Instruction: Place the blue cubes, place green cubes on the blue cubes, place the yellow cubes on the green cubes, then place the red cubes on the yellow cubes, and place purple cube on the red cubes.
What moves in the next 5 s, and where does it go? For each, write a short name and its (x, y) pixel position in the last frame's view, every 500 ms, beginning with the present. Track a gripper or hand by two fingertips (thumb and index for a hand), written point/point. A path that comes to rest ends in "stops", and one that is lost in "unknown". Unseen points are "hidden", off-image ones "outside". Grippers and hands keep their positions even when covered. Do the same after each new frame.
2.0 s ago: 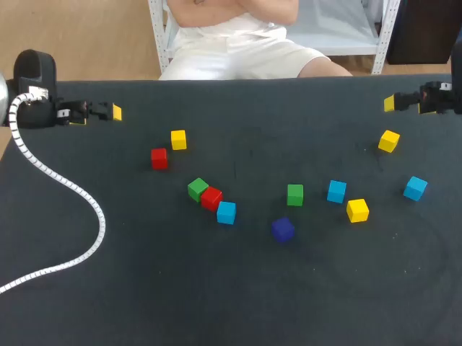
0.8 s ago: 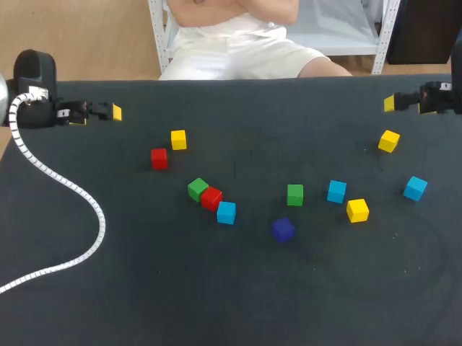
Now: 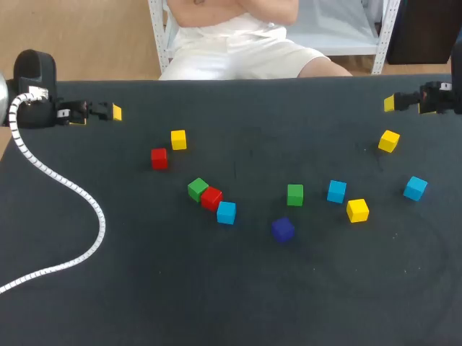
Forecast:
robot's right gripper: (388, 108)/(420, 110) (388, 108)/(420, 110) (364, 128)/(392, 113) (354, 180)/(370, 151) (353, 174)/(365, 148) (341, 200)/(344, 167) (342, 201)/(345, 169) (341, 197)/(343, 168) (347, 206)/(346, 178) (337, 204)/(336, 176) (341, 206)/(342, 178)

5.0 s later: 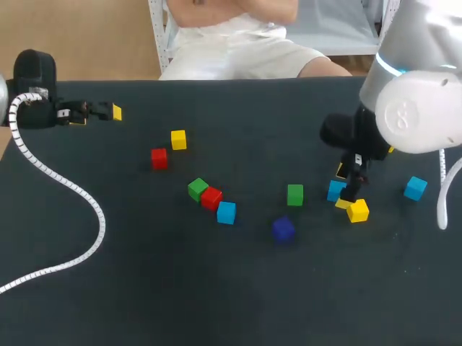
light blue cube: (336, 192) (336, 192) (335, 192) (327, 182) (308, 175) (286, 172) (283, 172) (285, 175) (274, 185) (266, 184) (263, 182)
robot's right gripper: (341, 206)/(342, 178) (340, 205)/(341, 181) (340, 198)/(341, 188) (332, 185)/(332, 174) (314, 181)/(312, 169) (289, 178)/(286, 166) (288, 177)/(285, 166) (295, 179)/(293, 168) (278, 192)/(276, 181) (271, 188)/(269, 178) (267, 189)/(265, 179)

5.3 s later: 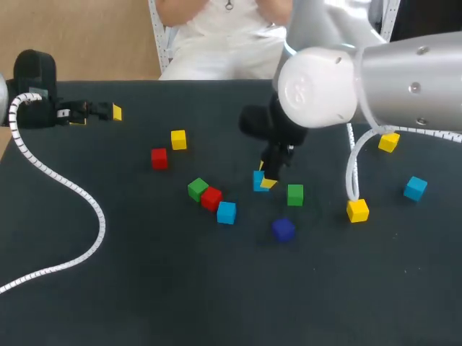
light blue cube: (261, 181) (260, 176) (259, 171) stops
robot's right gripper: (266, 186)/(264, 176) (263, 174)/(261, 164) (264, 176)/(262, 167) (260, 174)/(258, 165) (261, 174)/(259, 165) stops

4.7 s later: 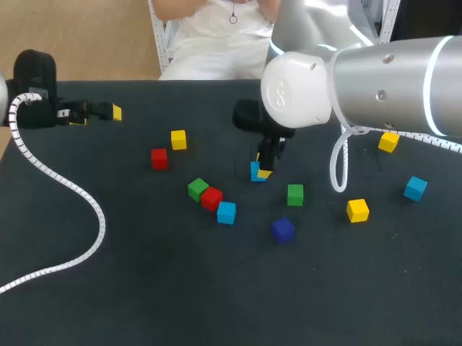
robot's right gripper: (262, 176)/(261, 166) (263, 175)/(262, 165) (262, 176)/(262, 167) (262, 174)/(261, 165) (262, 175)/(261, 165) (263, 181)/(261, 155) (276, 166)/(275, 140) (297, 167)/(295, 140) (324, 167)/(323, 139) (359, 166)/(359, 138) (382, 186)/(385, 157)

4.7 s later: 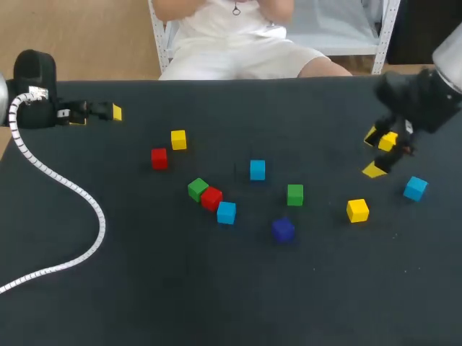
robot's left gripper: (84, 120)/(117, 116) (84, 120)/(117, 116) (84, 120)/(117, 116) (84, 120)/(117, 116) (115, 111)/(146, 119) (134, 120)/(150, 143) (136, 105)/(146, 127) (179, 111)/(176, 145) (201, 121)/(195, 150) (193, 119)/(193, 147) (190, 123)/(190, 152)
robot's right gripper: (368, 173)/(369, 144) (395, 191)/(401, 164) (420, 201)/(430, 171) (414, 203)/(424, 172) (413, 205)/(424, 175) (412, 204)/(422, 175) (397, 200)/(405, 170) (396, 198)/(405, 169) (397, 196)/(406, 167) (402, 191)/(410, 161) (428, 207)/(436, 177)

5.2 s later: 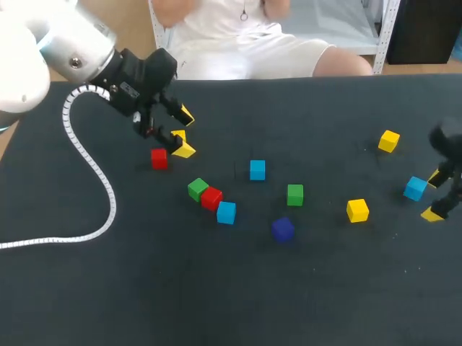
light blue cube: (415, 188) (415, 188) (415, 188) (415, 188) (415, 188) (415, 187) (415, 186) (405, 182) (377, 169) (345, 155) (323, 152)
hand on the right: outside outside outside outside (393, 1)/(404, 3) (387, 5)/(398, 6) (383, 7)/(395, 6) (385, 7)/(396, 4) (386, 7)/(396, 4) (386, 7)/(396, 4) outside
robot's right gripper: (427, 217)/(433, 186) (425, 210)/(431, 180) (418, 204)/(424, 174) (418, 205)/(424, 178) (417, 203)/(423, 176) (412, 197)/(417, 179) (414, 195)/(417, 182) (407, 194)/(408, 184) (380, 178)/(378, 167) (344, 162)/(343, 151) (324, 159)/(324, 148)

